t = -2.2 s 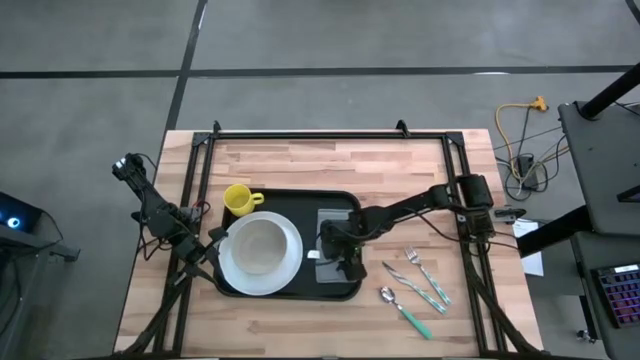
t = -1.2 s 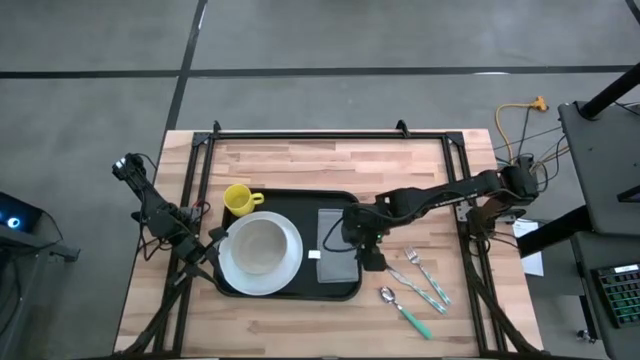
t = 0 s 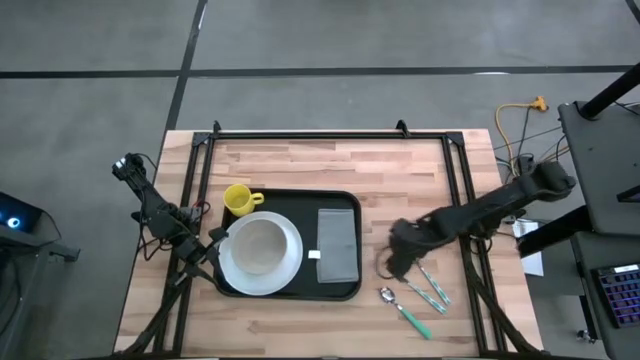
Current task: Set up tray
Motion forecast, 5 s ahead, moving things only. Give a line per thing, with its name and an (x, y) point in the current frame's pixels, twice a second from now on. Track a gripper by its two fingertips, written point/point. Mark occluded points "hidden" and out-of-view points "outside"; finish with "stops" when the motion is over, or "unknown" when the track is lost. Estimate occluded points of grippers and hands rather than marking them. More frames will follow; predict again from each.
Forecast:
fork with teal patterned handle: (428, 276) (428, 276) (428, 276) (428, 276) (428, 276) (428, 275) (425, 272) (417, 265) (410, 257) (395, 253) (375, 251)
robot's right gripper: (400, 262)/(406, 255) (423, 276)/(431, 270) (425, 280)/(433, 274) (428, 281)/(436, 274) (427, 282)/(435, 276) (427, 282)/(433, 275) (427, 282)/(433, 275) (430, 278)/(430, 277) (416, 264)/(417, 264) (399, 256)/(400, 256) (375, 259)/(375, 259)

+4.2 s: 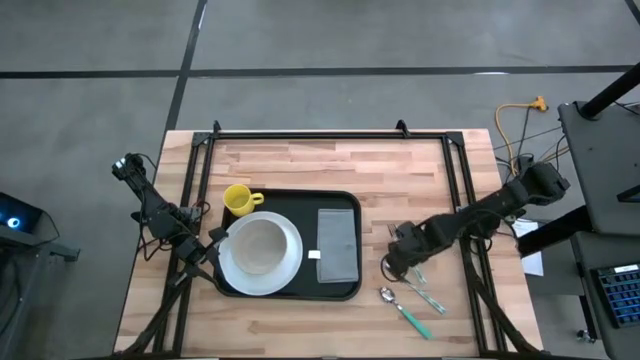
fork with teal patterned handle: (407, 254) (387, 252) (367, 250) (347, 248) (343, 247) (339, 247) stops
robot's right gripper: (409, 260)/(409, 260) (393, 256)/(393, 256) (362, 258)/(362, 258) (347, 253)/(347, 253) (338, 254)/(339, 254) stops

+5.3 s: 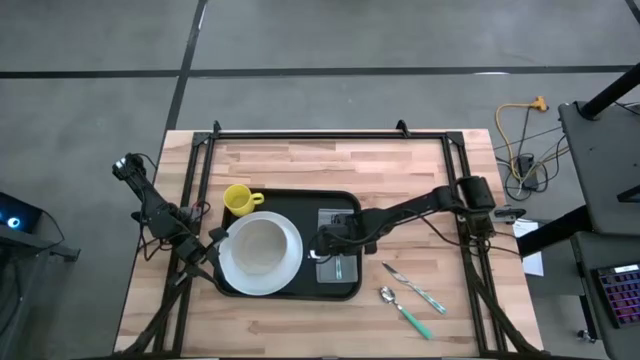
robot's right gripper: (333, 252)/(339, 252) (332, 252)/(335, 250) (334, 263)/(338, 261) (340, 267)/(342, 265) (356, 266)/(358, 262) (375, 273)/(376, 269) (395, 288)/(397, 283) (409, 287)/(411, 283) (407, 317)/(410, 313) stops

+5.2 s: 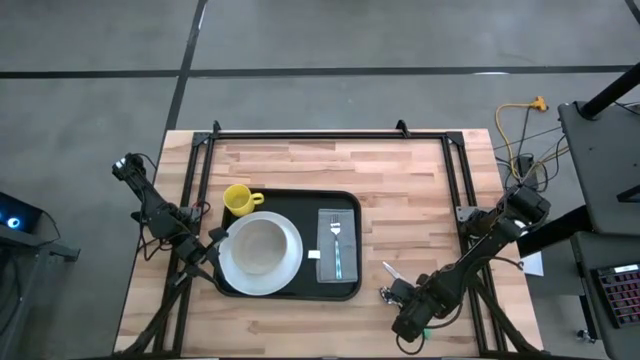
spoon with teal handle: (406, 313) (406, 313) (405, 313) (404, 313) (403, 314) (402, 314) (396, 309) (378, 293) (363, 274) (352, 259) (344, 252)
robot's right gripper: (405, 316)/(407, 313) (405, 316)/(407, 312) (404, 315)/(406, 312) (404, 314)/(406, 311) (401, 315)/(401, 311) (402, 315)/(402, 313) (397, 310)/(397, 309) (380, 298)/(381, 297) (361, 276)/(362, 275) (353, 256)/(354, 256) (337, 250)/(338, 250)

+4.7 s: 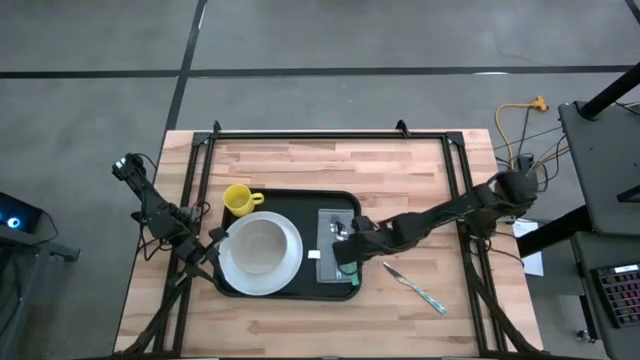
spoon with teal handle: (348, 254) (341, 251) (333, 247) (326, 244) stops
robot's right gripper: (345, 254)/(346, 254) (330, 249)/(331, 249) (322, 245)/(324, 245) (325, 242)/(326, 242) (324, 244)/(325, 244) (326, 247)/(329, 247) (323, 248)/(326, 248) (322, 250)/(326, 250) (321, 250)/(327, 250) (324, 248)/(331, 247) (332, 258)/(336, 255)

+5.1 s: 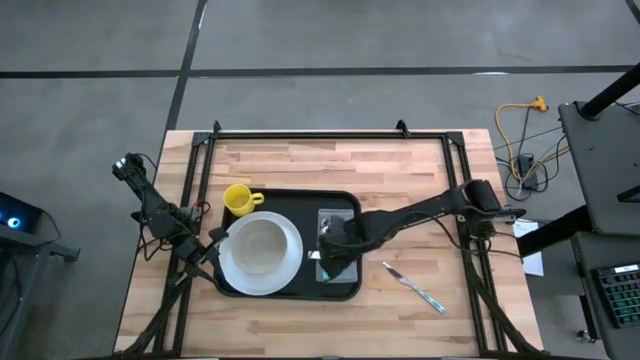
knife with teal patterned handle: (415, 288) (415, 288) (415, 288) (415, 288) (415, 288) (415, 288) (415, 288) (415, 288) (413, 288) (408, 284) (399, 268)
robot's right gripper: (341, 259)/(346, 256) (369, 275)/(373, 270) (396, 280)/(399, 276) (414, 290)/(417, 286) (421, 292)/(423, 288) (419, 292)/(421, 288) (418, 294)/(420, 290) (418, 294)/(419, 290) (419, 294)/(419, 293) (415, 290)/(415, 290) (403, 274)/(403, 274)

